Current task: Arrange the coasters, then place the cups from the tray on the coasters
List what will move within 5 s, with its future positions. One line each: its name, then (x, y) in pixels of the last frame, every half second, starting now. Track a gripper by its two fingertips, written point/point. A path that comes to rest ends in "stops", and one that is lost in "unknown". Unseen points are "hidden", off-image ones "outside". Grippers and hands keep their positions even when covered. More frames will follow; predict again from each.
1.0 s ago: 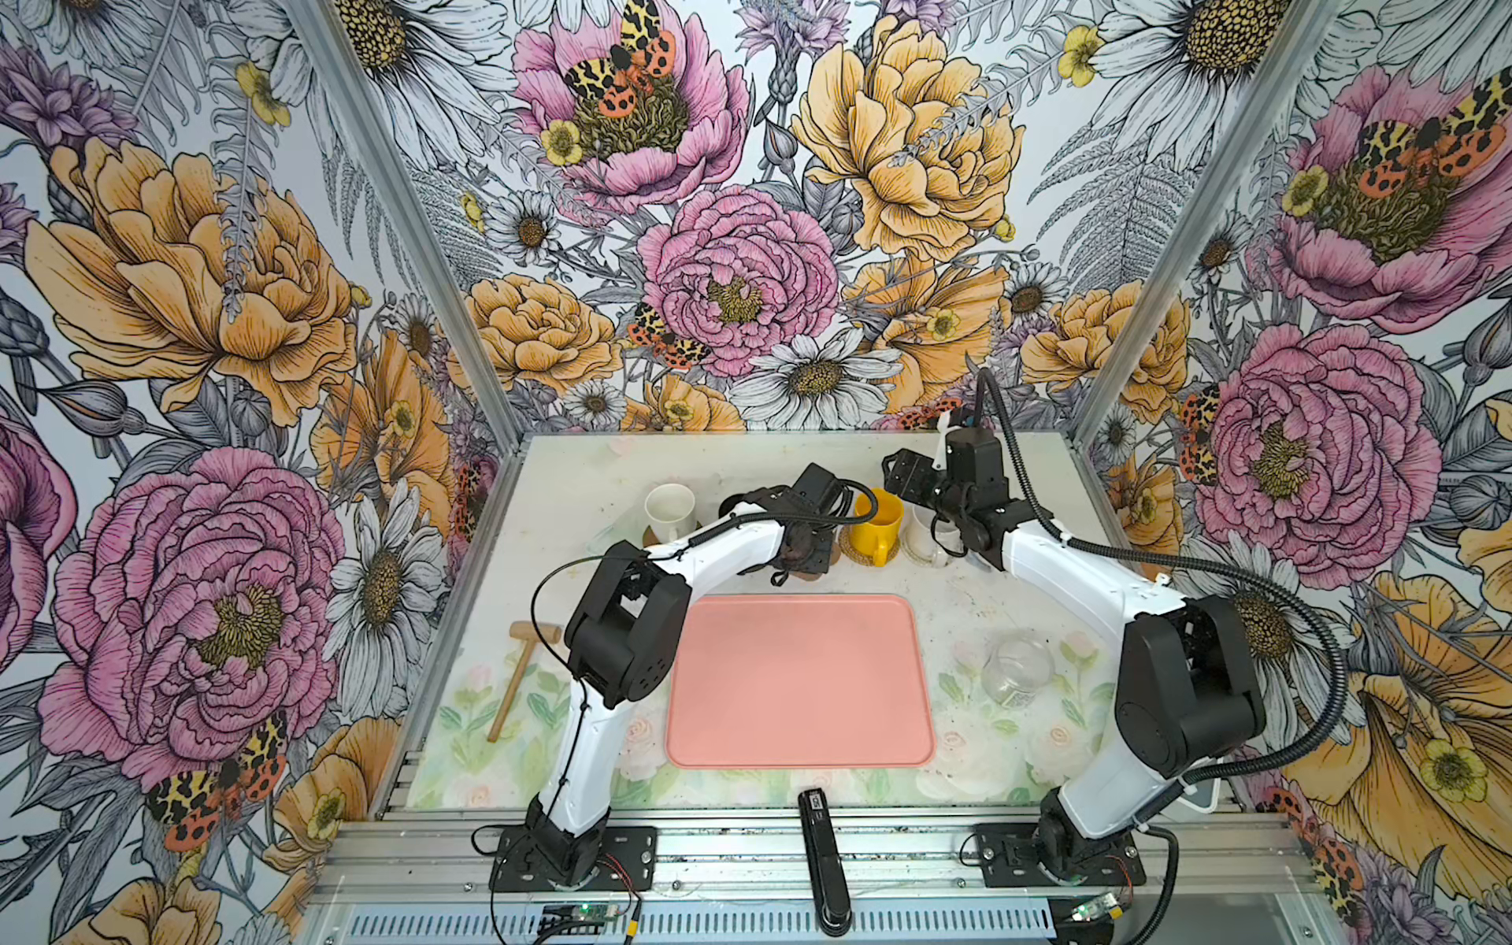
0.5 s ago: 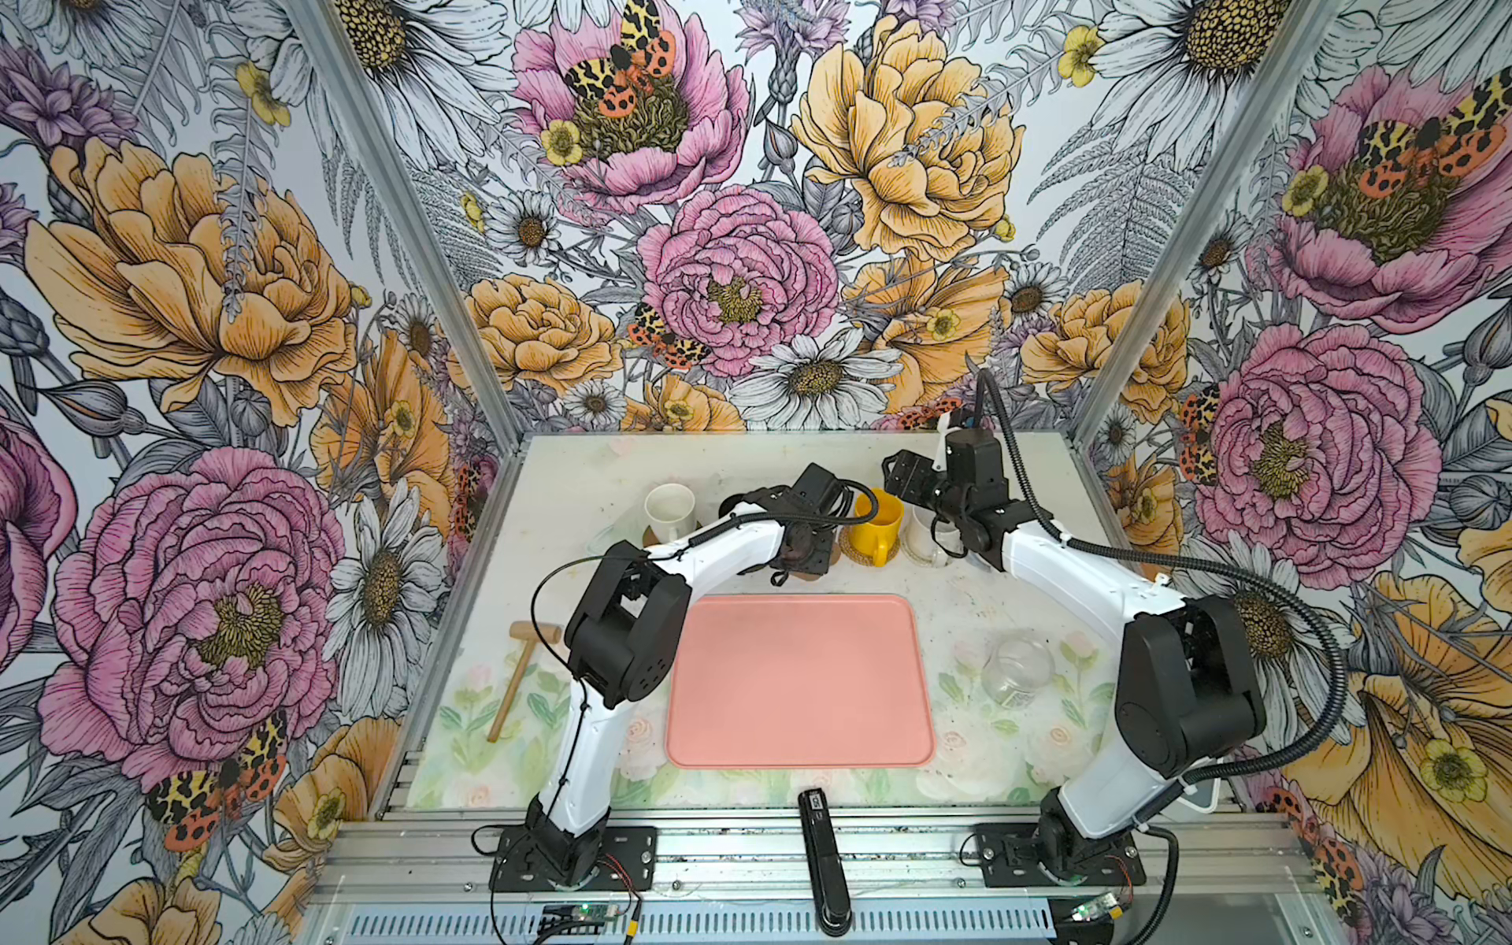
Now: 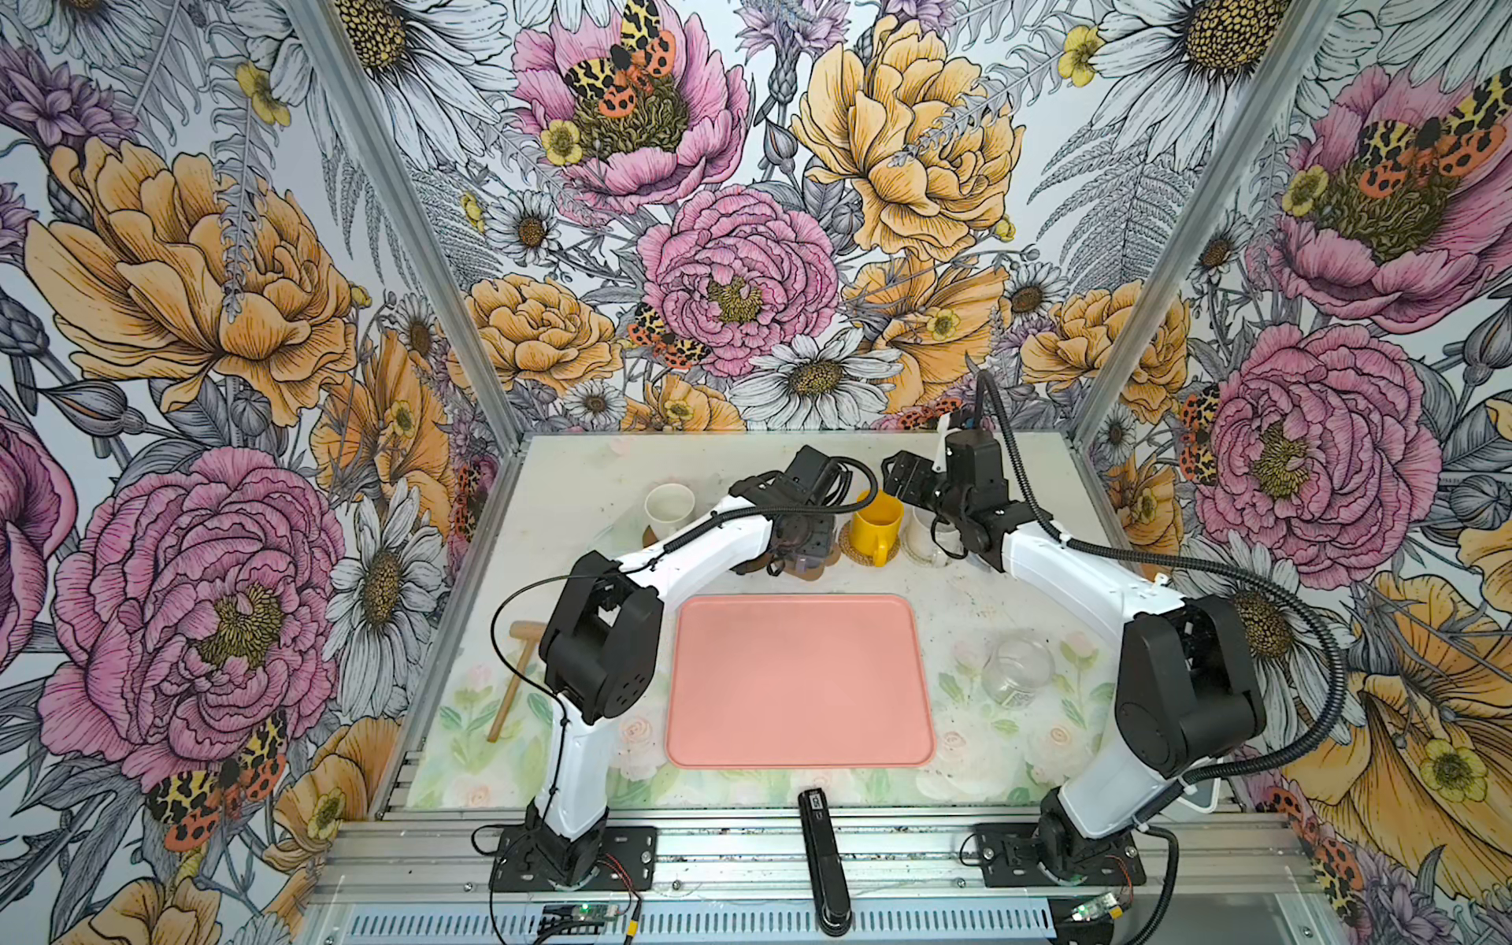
robot's left gripper: (787, 533)/(823, 538) (754, 494)/(810, 501) (664, 501)/(729, 504) (585, 540)/(649, 530) (557, 562)/(619, 546) (556, 571)/(616, 555) (557, 564)/(616, 550) (555, 556)/(615, 543) (555, 549)/(614, 536) (569, 556)/(628, 549) (567, 548)/(625, 540)
robot's right gripper: (886, 463)/(926, 478) (882, 466)/(931, 484) (926, 477)/(984, 489) (948, 550)/(1012, 550) (969, 553)/(1032, 558) (974, 568)/(1035, 573) (986, 562)/(1046, 568) (987, 546)/(1046, 553) stops

